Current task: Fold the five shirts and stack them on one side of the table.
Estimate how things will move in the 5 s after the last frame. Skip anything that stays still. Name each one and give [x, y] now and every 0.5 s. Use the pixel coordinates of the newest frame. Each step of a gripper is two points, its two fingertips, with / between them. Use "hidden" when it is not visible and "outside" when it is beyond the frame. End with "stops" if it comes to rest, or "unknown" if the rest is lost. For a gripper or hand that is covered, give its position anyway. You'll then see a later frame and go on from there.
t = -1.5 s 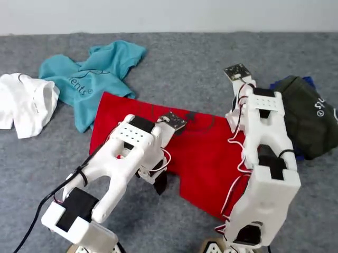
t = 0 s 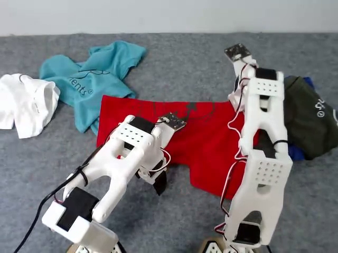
red shirt: [186, 140] [186, 140] [186, 140] [186, 140] [186, 140] [186, 140] [186, 140] [183, 137] [179, 132] [177, 130] [177, 130]
left gripper: [160, 195]/[139, 178] [152, 190]/[130, 176] [144, 185]/[120, 174] [139, 182]/[115, 172] stops
right gripper: [245, 111]/[250, 110] [238, 138]/[249, 135] [231, 165]/[247, 161] [228, 187]/[248, 181] [231, 193]/[249, 188] [235, 190]/[246, 187] [239, 185]/[244, 184] [236, 171]/[241, 169] [230, 145]/[236, 144] [232, 131]/[237, 130] [234, 124]/[242, 123]

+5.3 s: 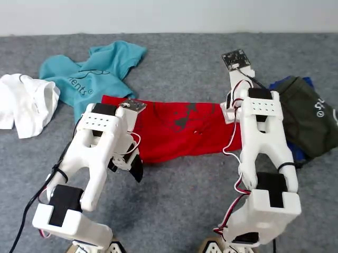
red shirt: [177, 130] [177, 130] [177, 130] [177, 130] [177, 130] [177, 130] [178, 131] [180, 132] [181, 134] [181, 135] [182, 136]
left gripper: [139, 182]/[115, 172] [139, 184]/[115, 172] [138, 184]/[115, 172] [138, 184]/[115, 172] [138, 184]/[115, 172] [138, 184]/[115, 172] [137, 187]/[114, 176] [137, 187]/[114, 176] [138, 173]/[112, 163] [139, 159]/[111, 150] [140, 155]/[111, 147]
right gripper: [234, 116]/[246, 114] [215, 125]/[226, 123] [200, 133]/[210, 129] [198, 132]/[208, 129] [223, 132]/[233, 130] [236, 139]/[246, 138] [242, 148]/[251, 148] [251, 153]/[257, 153] [250, 157]/[257, 157] [250, 162]/[256, 162] [249, 163]/[255, 163]

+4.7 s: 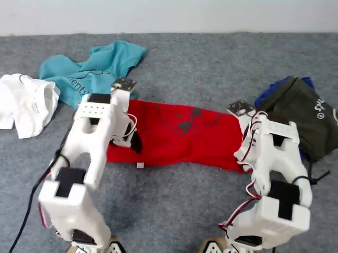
red shirt: [182, 136] [182, 137] [182, 137] [182, 137] [180, 137] [178, 137] [179, 135] [180, 133] [199, 137] [201, 137] [192, 136]
teal shirt: [93, 81] [93, 81] [93, 81] [93, 81] [93, 81] [93, 81] [93, 81] [93, 81] [98, 84] stops
left gripper: [139, 154]/[110, 145] [140, 156]/[112, 148] [141, 158]/[114, 150] [138, 158]/[113, 151] [132, 155]/[106, 150] [125, 152]/[100, 149] [125, 145]/[107, 143] [126, 138]/[117, 136] [162, 143]/[157, 139] [167, 140]/[162, 137] [147, 141]/[142, 138]
right gripper: [249, 163]/[256, 163] [248, 162]/[255, 162] [248, 161]/[255, 161] [246, 159]/[253, 159] [241, 159]/[249, 158] [237, 158]/[245, 157] [237, 158]/[244, 158] [237, 159]/[244, 158] [256, 162]/[263, 163] [261, 162]/[269, 164] [261, 163]/[269, 164]

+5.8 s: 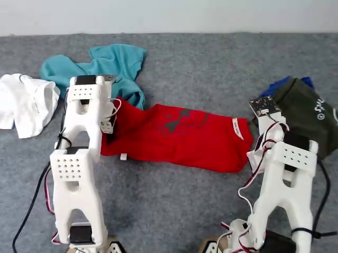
red shirt: [175, 135] [173, 134] [170, 133] [169, 132] [170, 133] [168, 133] [167, 134] [169, 137] [184, 137] [196, 138] [201, 138]
left gripper: [109, 144]/[104, 143] [108, 140]/[103, 139] [106, 131]/[100, 129] [106, 129]/[100, 128] [113, 127]/[96, 127] [108, 131]/[97, 130] [105, 139]/[99, 138] [109, 145]/[104, 144] [153, 134]/[148, 131] [195, 137]/[190, 134] [215, 141]/[211, 138]
right gripper: [261, 163]/[269, 165] [261, 164]/[269, 165] [260, 164]/[268, 166] [260, 164]/[268, 166] [259, 167]/[266, 168] [259, 167]/[266, 169] [259, 167]/[266, 169] [259, 167]/[266, 169] [259, 167]/[266, 169] [274, 174]/[281, 177] [278, 177]/[285, 180]

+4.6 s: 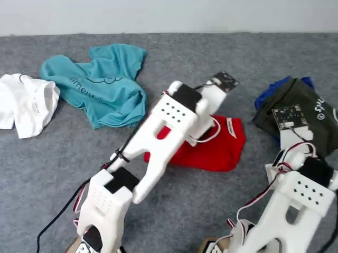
red shirt: [198, 138] [202, 138] [203, 139] [203, 139] [204, 141] [204, 142] [204, 142] [203, 142] stops
left gripper: [202, 139]/[198, 135] [218, 142]/[214, 138] [231, 154]/[228, 150] [233, 157]/[225, 152] [230, 142]/[217, 135] [206, 121]/[192, 115] [177, 113]/[167, 110] [174, 113]/[168, 111] [170, 104]/[163, 102] [168, 99]/[159, 97] [166, 106]/[157, 104]
right gripper: [278, 176]/[285, 179] [278, 178]/[285, 181] [278, 178]/[285, 181] [277, 179]/[284, 182] [277, 179]/[284, 182] [272, 175]/[280, 178] [266, 169]/[275, 171] [266, 169]/[275, 171] [260, 166]/[270, 167] [244, 159]/[257, 159] [230, 159]/[245, 157]

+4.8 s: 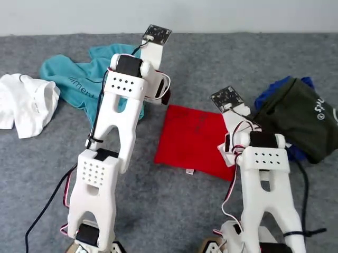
red shirt: [201, 141] [201, 141] [201, 140] [203, 132] [206, 118] [245, 114] [308, 118] [313, 124] [309, 126] [305, 129] [302, 125]
left gripper: [166, 105]/[157, 103] [166, 107]/[157, 105] [165, 109]/[157, 106] [165, 109]/[157, 106] [165, 109]/[157, 106] [165, 109]/[157, 106] [165, 109]/[157, 106] [174, 111]/[166, 108] [177, 116]/[170, 113] [178, 117]/[170, 114] [170, 114]/[162, 111]
right gripper: [232, 158]/[247, 156] [228, 162]/[243, 159] [226, 160]/[237, 157] [229, 145]/[235, 143] [234, 124]/[240, 123] [271, 127]/[276, 128] [329, 147]/[333, 150] [334, 147]/[337, 152] [332, 123]/[337, 129] [301, 112]/[311, 117] [295, 96]/[307, 101]

